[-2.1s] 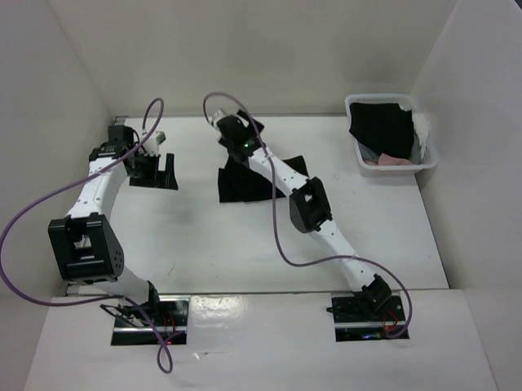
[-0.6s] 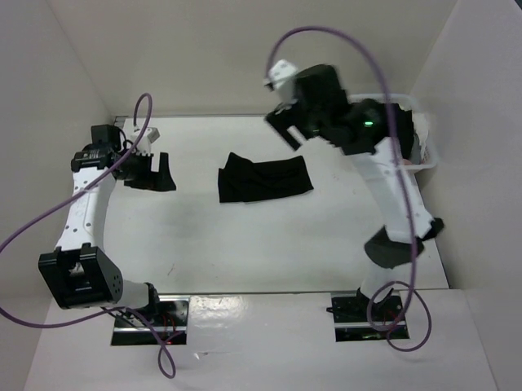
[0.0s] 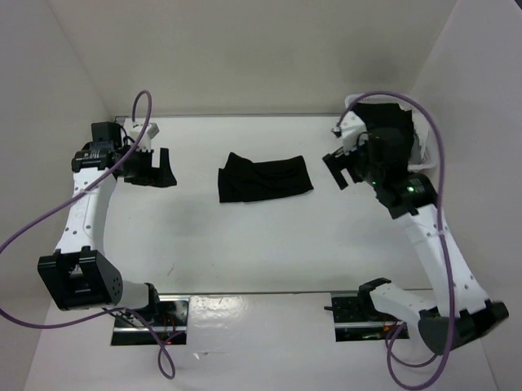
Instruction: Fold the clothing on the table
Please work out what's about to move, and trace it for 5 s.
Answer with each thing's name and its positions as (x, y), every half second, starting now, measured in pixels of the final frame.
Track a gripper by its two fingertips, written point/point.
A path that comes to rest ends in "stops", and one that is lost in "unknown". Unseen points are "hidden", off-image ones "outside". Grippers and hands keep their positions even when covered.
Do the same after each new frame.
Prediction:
black garment: (261, 179) (261, 179) (261, 179) (261, 179) (261, 179) (261, 179) (261, 179) (262, 176) (267, 165) (268, 160) (268, 160)
robot's right gripper: (334, 169)/(361, 150) (289, 187)/(308, 166) (286, 191)/(302, 172) (297, 185)/(314, 167) (290, 172)/(308, 154) (288, 177)/(305, 159) (287, 173)/(303, 155) (289, 158)/(306, 141) (284, 132)/(302, 118) (284, 125)/(305, 114) (254, 127)/(278, 111)

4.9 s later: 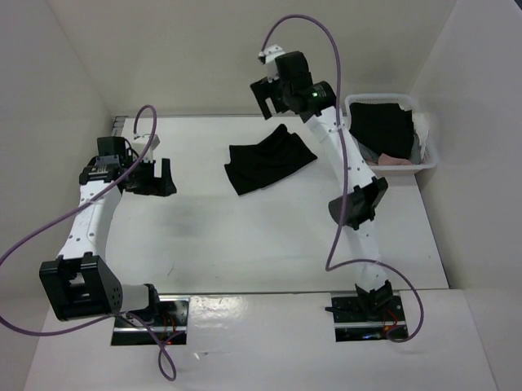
robot's right gripper: (264, 110)/(288, 97) (290, 174)/(312, 160) (324, 172)/(345, 167) (293, 150)/(312, 143) (292, 151)/(311, 144) (299, 152)/(319, 146) (302, 150)/(311, 147) (306, 152)/(306, 152) (289, 131)/(289, 131) (251, 149)/(251, 149) (274, 146)/(274, 146)

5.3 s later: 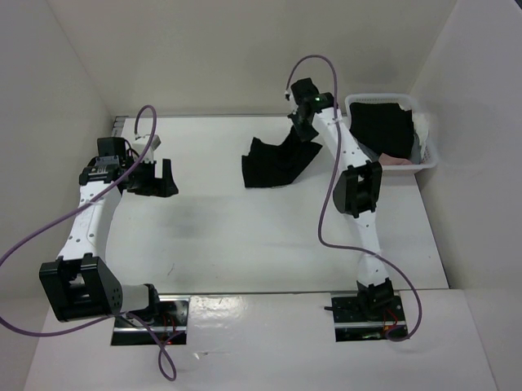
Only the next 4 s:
black garment: (280, 160) (271, 166) (254, 166) (246, 163) (235, 173) (231, 177) stops
robot's right gripper: (307, 141)/(307, 141) (287, 160)/(287, 160) (261, 139)/(261, 139) (249, 170)/(249, 170) (226, 186)/(230, 180) (209, 169)/(229, 147) (342, 130)/(373, 128) (366, 166)/(399, 169) unknown

